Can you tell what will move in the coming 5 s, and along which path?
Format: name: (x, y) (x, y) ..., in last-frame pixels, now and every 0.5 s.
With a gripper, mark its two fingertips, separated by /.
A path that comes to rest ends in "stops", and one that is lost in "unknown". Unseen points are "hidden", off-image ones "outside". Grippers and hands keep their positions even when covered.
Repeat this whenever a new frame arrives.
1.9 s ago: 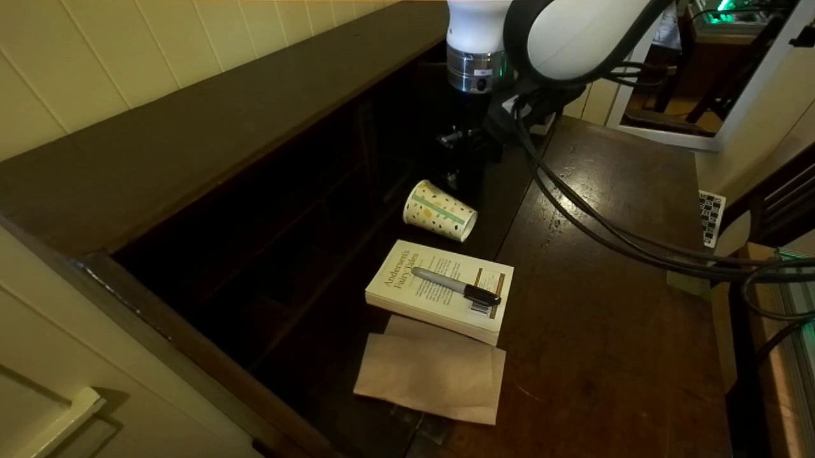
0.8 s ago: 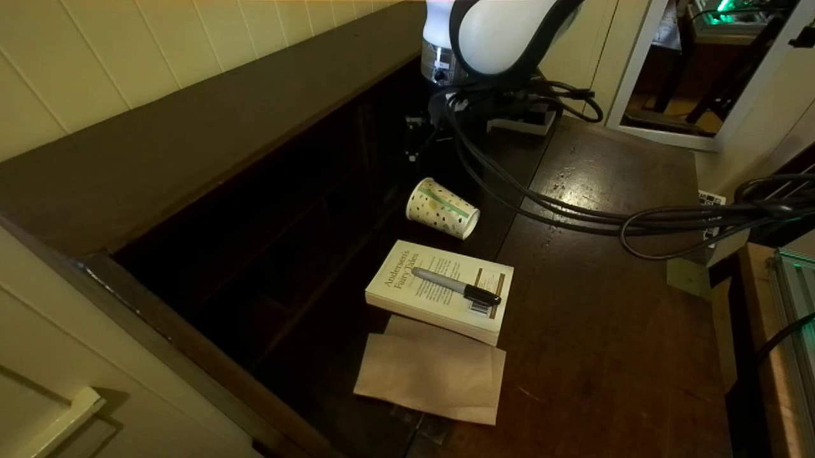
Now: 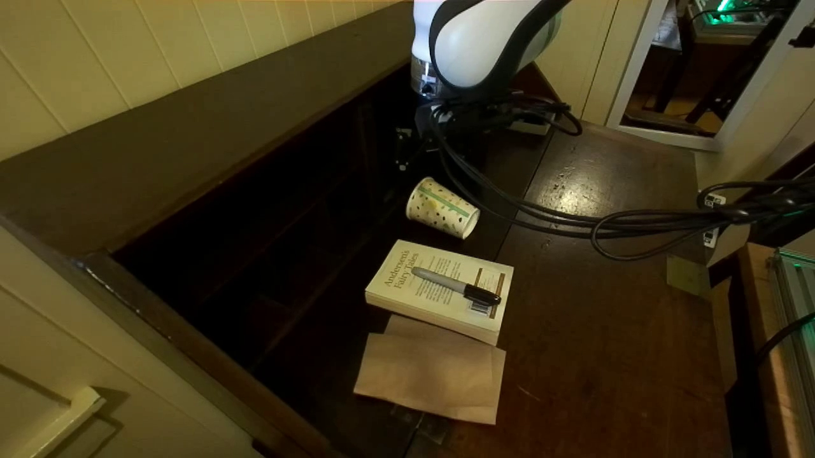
patterned paper cup: (442, 209) (445, 211) (447, 213) (445, 217) (441, 224) (440, 224) (439, 225) (441, 225) (446, 224) stops
gripper: (451, 169)/(408, 176) (452, 180)/(413, 189) (440, 186)/(424, 190) (429, 179)/(427, 180) (429, 175)/(429, 175) (433, 169)/(411, 176) (444, 183)/(403, 197) (445, 191)/(405, 204) (439, 199)/(415, 207) (429, 190)/(426, 190) (433, 182)/(422, 186)

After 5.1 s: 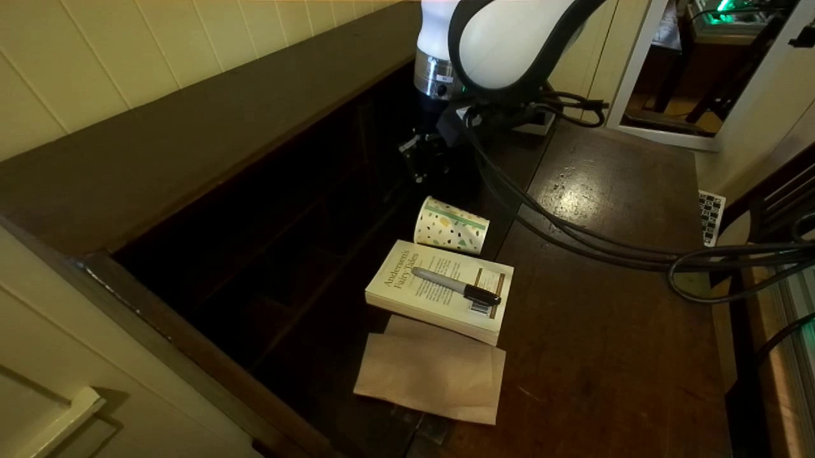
patterned paper cup: (451, 226) (451, 226) (456, 226) (461, 226) (462, 220) (447, 204) (430, 193) (423, 179) (416, 165) (413, 165) (412, 171)
gripper: (436, 182)/(421, 187) (455, 187)/(420, 201) (459, 195)/(429, 209) (453, 204)/(443, 208) (444, 193)/(442, 194) (430, 169)/(429, 169) (406, 160)/(405, 160) (382, 135)/(382, 135) (400, 125)/(399, 125) (396, 128)/(396, 128) (395, 131)/(394, 131)

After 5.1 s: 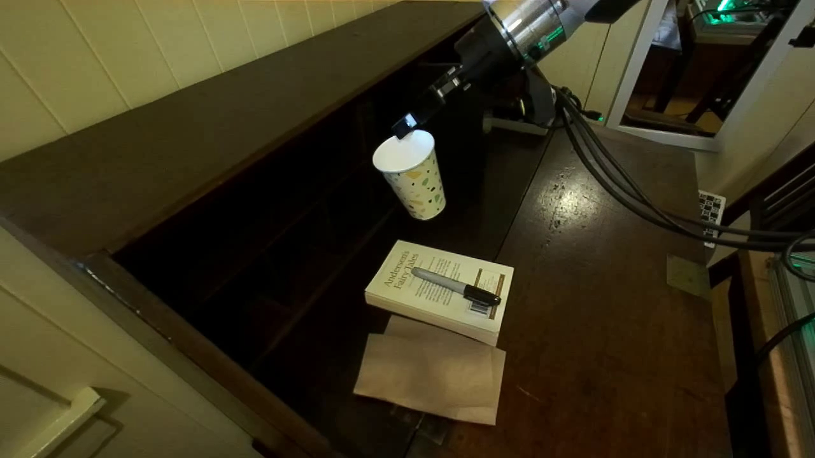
patterned paper cup: (411, 173) (435, 192) (447, 187) (457, 194) (457, 201) (457, 203) (460, 211) (463, 215) (471, 218) stops
gripper: (399, 134)/(398, 134) (426, 152)/(426, 152) (443, 148)/(442, 148) (454, 155)/(454, 155) (453, 166)/(452, 166) (456, 166)/(455, 166) (458, 175)/(458, 175) (459, 177)/(458, 178) (461, 177)/(452, 183) (467, 167)/(449, 178) (471, 161)/(452, 173)

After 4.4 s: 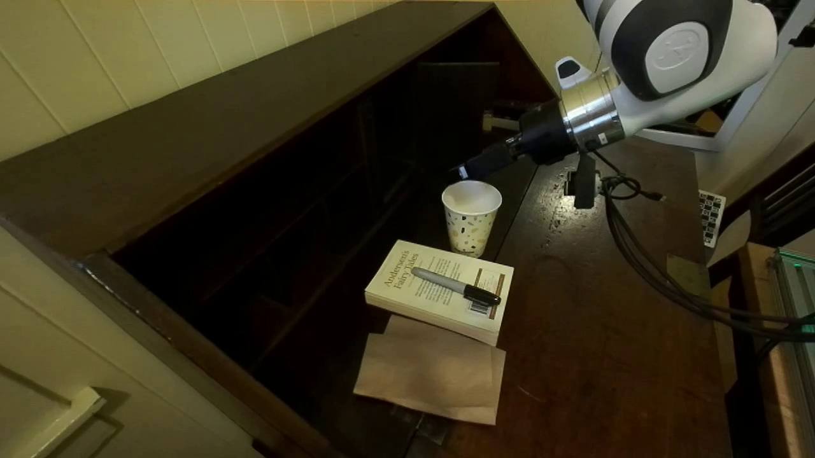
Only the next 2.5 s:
gripper: (466, 170)/(449, 180) (469, 161)/(450, 173) (481, 165)/(459, 180) (485, 172)/(462, 188) (498, 170)/(475, 188) (507, 148)/(484, 165)

